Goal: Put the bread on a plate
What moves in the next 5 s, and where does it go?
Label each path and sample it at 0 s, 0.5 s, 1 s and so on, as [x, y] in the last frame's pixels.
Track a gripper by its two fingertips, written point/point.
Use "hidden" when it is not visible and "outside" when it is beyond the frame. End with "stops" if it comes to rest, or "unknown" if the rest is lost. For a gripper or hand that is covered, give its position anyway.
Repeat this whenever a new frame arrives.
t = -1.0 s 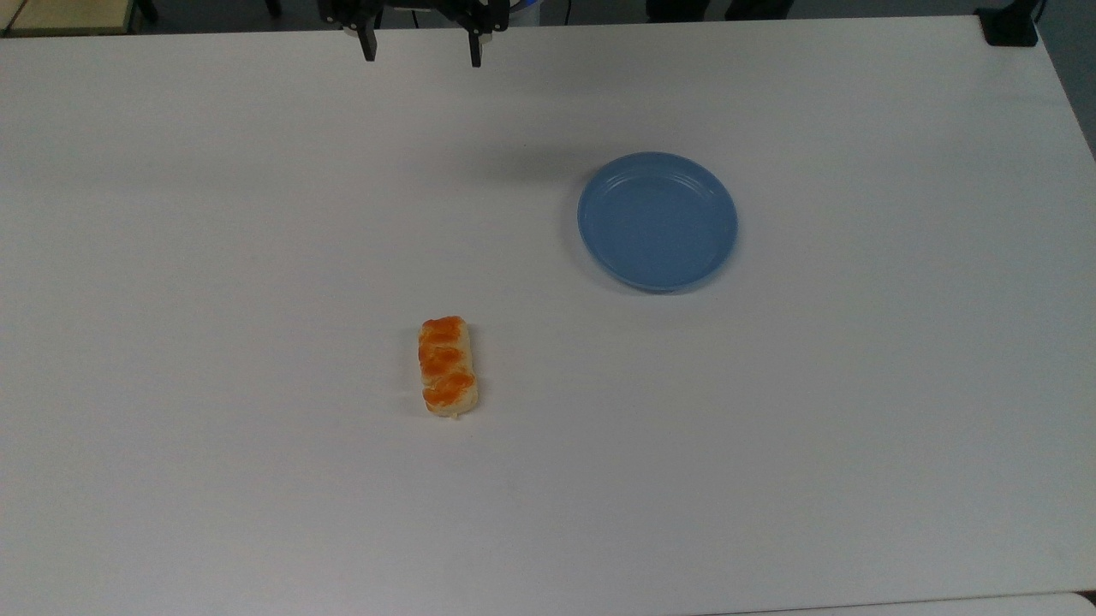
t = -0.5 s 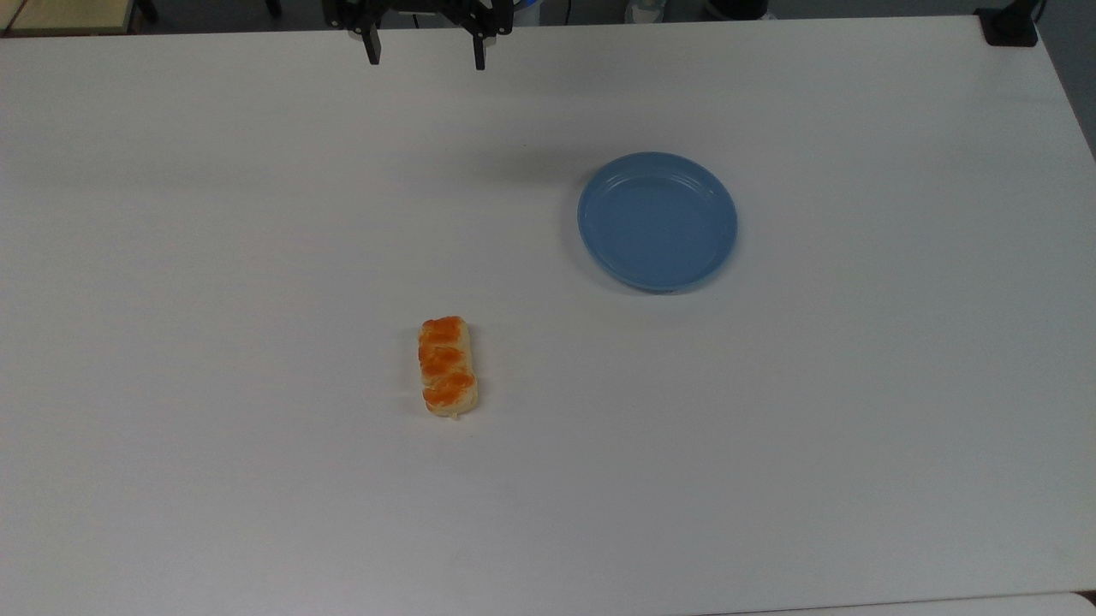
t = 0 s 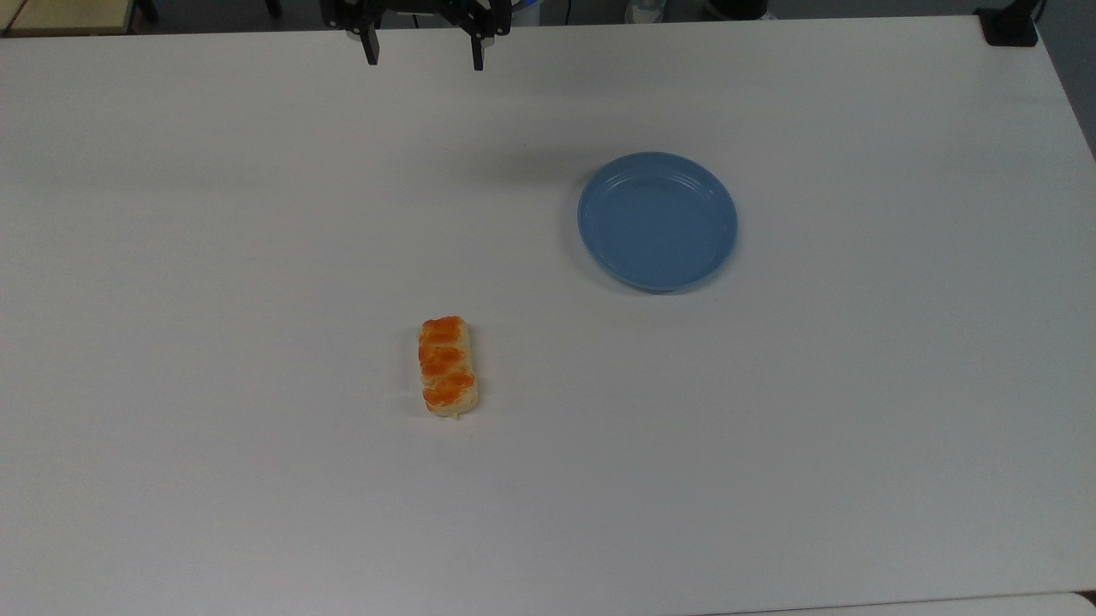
golden bread roll: [447, 366] [447, 366] [447, 366] [447, 366] [447, 366] [447, 366] [445, 371] [462, 376] [478, 343] [580, 302] [663, 254]
black two-finger gripper: [373, 63]/[478, 68] [373, 63]/[479, 68] [380, 124]/[483, 130] [386, 265]/[482, 268] [392, 335]/[481, 338] [393, 368]/[476, 368] [419, 373]/[471, 373] [440, 373]/[483, 373] [456, 340]/[500, 340] [554, 302]/[599, 294] [635, 259]/[681, 247]

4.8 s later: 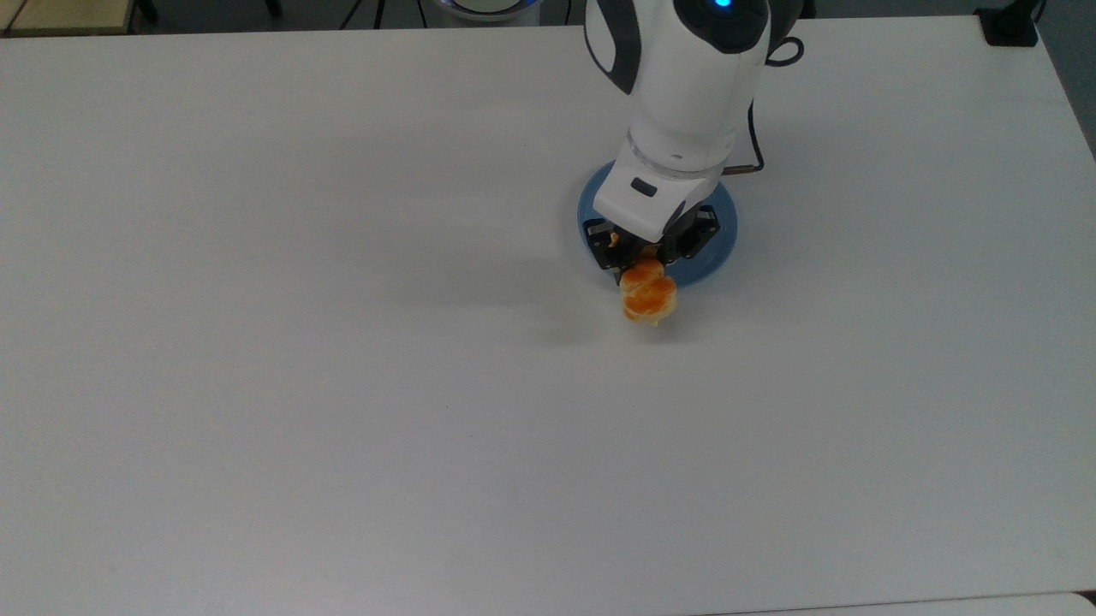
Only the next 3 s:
golden bread roll: [647, 277] [684, 222] stops
black two-finger gripper: [620, 282]/[666, 270] [657, 227]/[703, 213] [661, 223]/[706, 211] [645, 224]/[717, 217] [636, 223]/[716, 217] [518, 179]/[609, 179] [404, 137]/[505, 142]

